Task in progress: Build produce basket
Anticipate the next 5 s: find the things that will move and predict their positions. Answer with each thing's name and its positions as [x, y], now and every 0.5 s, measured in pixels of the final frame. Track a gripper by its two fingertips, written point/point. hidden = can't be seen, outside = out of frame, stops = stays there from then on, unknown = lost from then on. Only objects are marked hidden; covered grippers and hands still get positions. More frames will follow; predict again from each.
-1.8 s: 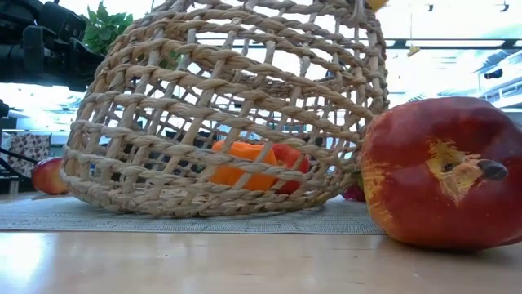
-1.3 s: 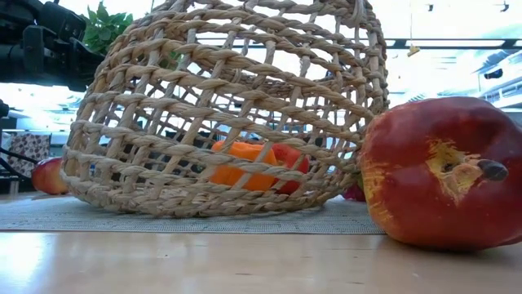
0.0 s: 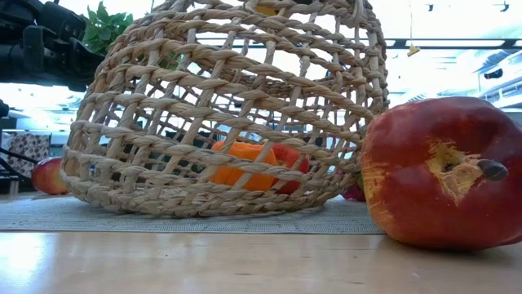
yellow bell pepper: [266, 2] hidden hidden [263, 1] [262, 12] [257, 59] [243, 82] [231, 120] [226, 166] stops
robot's right gripper: [283, 24]/outside [279, 25]/outside outside outside/[274, 17] outside/[279, 31] [249, 59]/[273, 86] [227, 88]/[249, 100] [230, 76]/[254, 93] [294, 30]/[307, 47] [393, 62]/[394, 67] [443, 139]/[429, 137]

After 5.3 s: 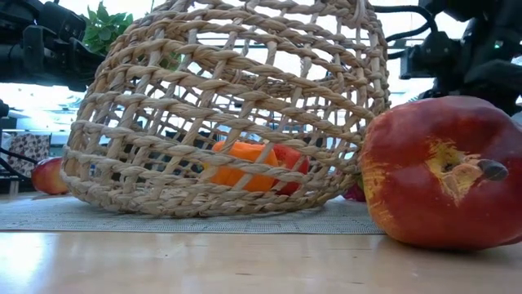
dark red apple: hidden hidden hidden hidden hidden hidden hidden [445, 72] [421, 31] hidden hidden
green apple: hidden hidden hidden hidden hidden [509, 140] [519, 135] hidden hidden hidden hidden
robot's right gripper: [447, 157]/[427, 151] [443, 105]/[429, 120] [437, 63]/[424, 85] [437, 102]/[429, 119] [431, 139]/[422, 145] [452, 173]/[442, 168] [452, 167]/[444, 161] [408, 69]/[409, 84] outside outside outside

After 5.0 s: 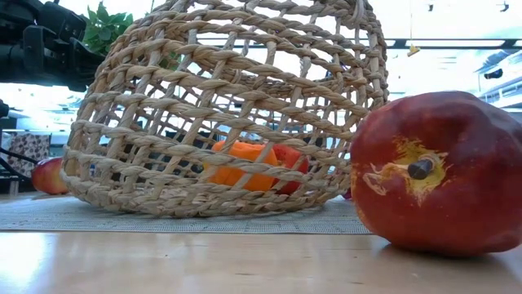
dark red apple: hidden hidden hidden hidden [290, 21] [255, 50] [231, 74] [204, 87] [170, 130] [126, 151] [126, 151]
robot's right gripper: outside outside outside outside [276, 29]/[283, 25] [234, 61]/[240, 50] [220, 89]/[221, 86] [197, 79]/[198, 96] [197, 86]/[198, 106] outside outside/[381, 24]

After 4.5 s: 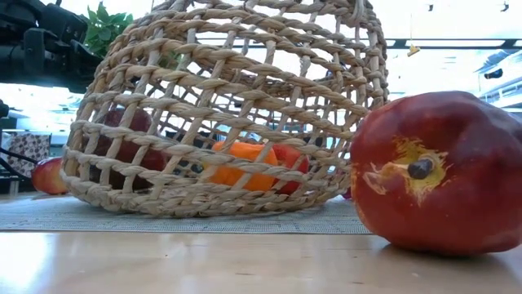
robot's right gripper: outside outside/[381, 24] outside/[493, 38] outside outside outside outside outside outside outside/[450, 17] outside

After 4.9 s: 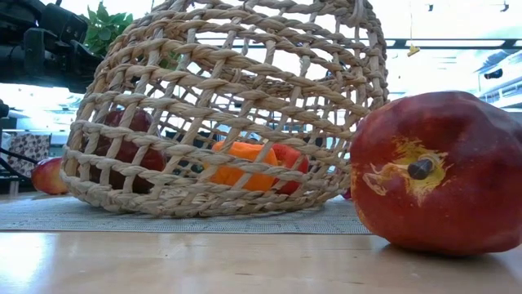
green apple: hidden hidden hidden hidden [276, 0] [291, 2] [299, 2] [285, 9] [270, 37] [264, 36] [258, 35]
robot's right gripper: outside outside outside outside outside [290, 38]/[277, 12] [296, 39]/[278, 8] [270, 41]/[271, 36] [250, 27]/[270, 58] outside/[246, 30] [237, 12]/[251, 47]

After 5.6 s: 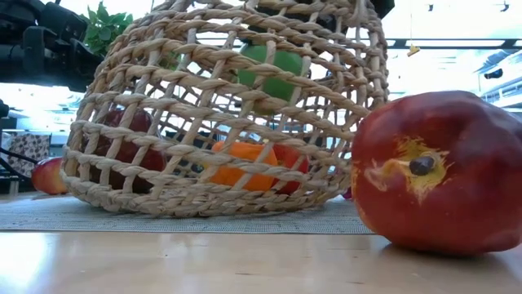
green apple: [270, 78] [275, 155] [233, 162] [224, 163] stops
red apple with yellow patch: [441, 173] [441, 173] [441, 173] [441, 173] [441, 173] [441, 173] [439, 172] [436, 170] [442, 163] [449, 155] [455, 149]
robot's right gripper: [256, 61]/[259, 99] [266, 38]/[266, 88] outside outside outside outside outside/[398, 117] [503, 192]/[359, 140] [472, 176]/[373, 142] [481, 244]/[414, 197] outside/[451, 149]

